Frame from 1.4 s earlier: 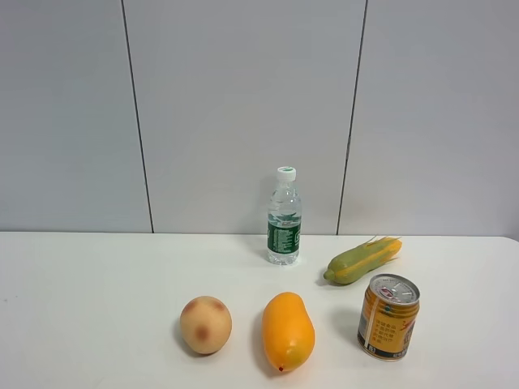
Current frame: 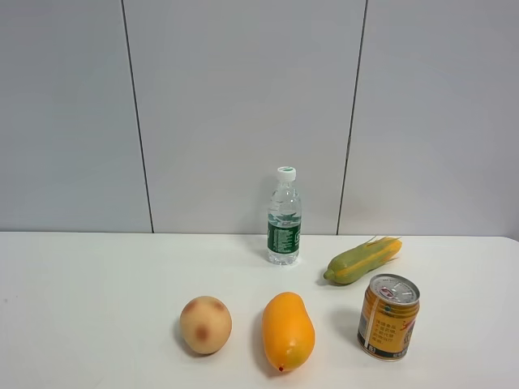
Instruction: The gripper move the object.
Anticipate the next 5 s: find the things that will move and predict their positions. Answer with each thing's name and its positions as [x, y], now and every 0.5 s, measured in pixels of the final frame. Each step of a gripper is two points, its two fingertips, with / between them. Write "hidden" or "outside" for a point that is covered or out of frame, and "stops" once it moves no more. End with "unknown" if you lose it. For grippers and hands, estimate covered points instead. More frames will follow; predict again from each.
black robot gripper: outside outside outside outside [165, 104]/[225, 117] [260, 153]/[333, 182] [317, 191]/[382, 224] [365, 226]/[425, 261] [376, 251]/[443, 283] [387, 275]/[460, 305] [382, 307]/[449, 342]

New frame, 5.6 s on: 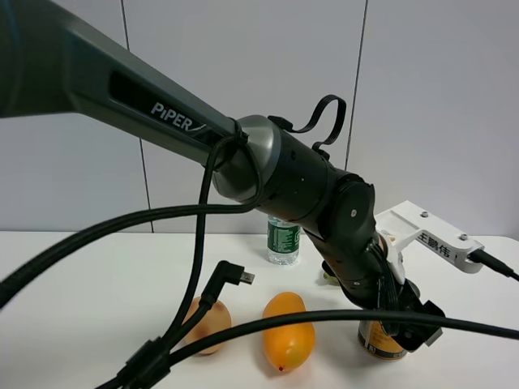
gold drink can: [388, 317] [388, 317] [382, 314] [374, 296] [347, 215] [251, 184] [218, 207] [214, 230] [208, 239] [204, 248] [204, 252]
black robot gripper: [373, 308]/[431, 343] [374, 303]/[433, 335] [371, 302]/[429, 334] [362, 283]/[418, 312] [328, 198]/[374, 218] [234, 167]/[272, 180] [202, 192]/[236, 204] [198, 217]/[230, 228] [192, 226]/[225, 238] [188, 235]/[221, 247] [187, 242]/[221, 253]

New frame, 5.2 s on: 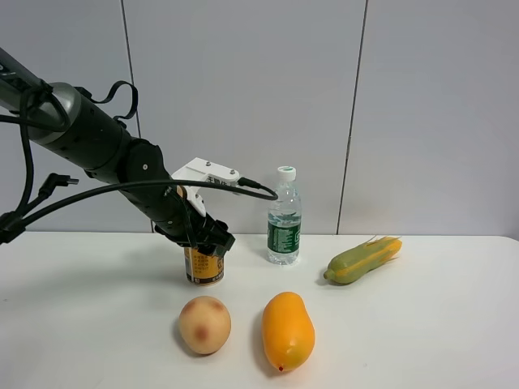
black robot gripper: [187, 244]/[221, 255] [181, 238]/[232, 253] [161, 180]/[214, 195] [66, 146]/[126, 162] outside outside outside outside outside outside outside

